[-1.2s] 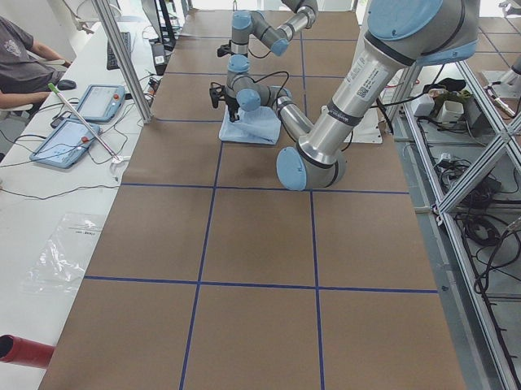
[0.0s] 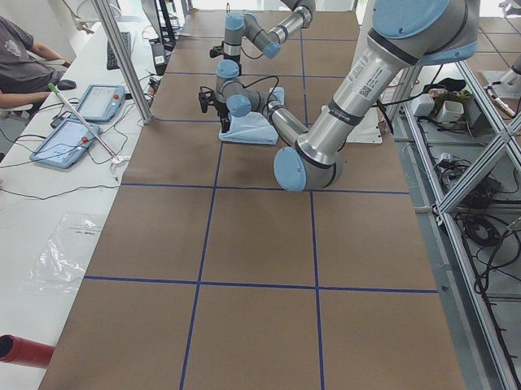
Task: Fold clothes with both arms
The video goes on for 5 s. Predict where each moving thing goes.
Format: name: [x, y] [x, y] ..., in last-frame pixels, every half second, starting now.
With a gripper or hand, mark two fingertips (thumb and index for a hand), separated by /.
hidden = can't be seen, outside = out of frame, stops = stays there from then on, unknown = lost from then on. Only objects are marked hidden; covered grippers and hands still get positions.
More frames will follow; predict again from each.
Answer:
human hand on the left: [50, 93]/[54, 96] [50, 93]/[54, 96] [50, 94]/[53, 97] [48, 96]/[51, 99] [48, 95]/[51, 99] [48, 89]/[53, 93] [49, 84]/[55, 88] [52, 85]/[58, 91] [56, 90]/[63, 96] stops
human hand on the right: [65, 64]/[72, 64] [65, 64]/[72, 64] [65, 64]/[72, 64] [65, 64]/[72, 64] [64, 66]/[71, 66] [61, 70]/[68, 70] [58, 74]/[64, 74] [55, 77]/[61, 77] [51, 81]/[58, 79] [48, 84]/[54, 81] [44, 84]/[51, 80]
robot's left gripper: [224, 132]/[220, 118] [213, 144]/[214, 127] [190, 178]/[199, 160] [191, 226]/[205, 206] [195, 248]/[210, 227] [215, 268]/[227, 244] [233, 282]/[240, 254] [232, 281]/[240, 253] [229, 277]/[237, 249] [229, 274]/[237, 246] [230, 271]/[235, 243]
robot's right gripper: [225, 93]/[235, 87] [222, 70]/[228, 62] [226, 42]/[226, 33] [242, 21]/[240, 14] [249, 19]/[246, 11] [250, 17]/[249, 10] [250, 15]/[250, 9] [255, 11]/[257, 6] [258, 8]/[261, 3] stops

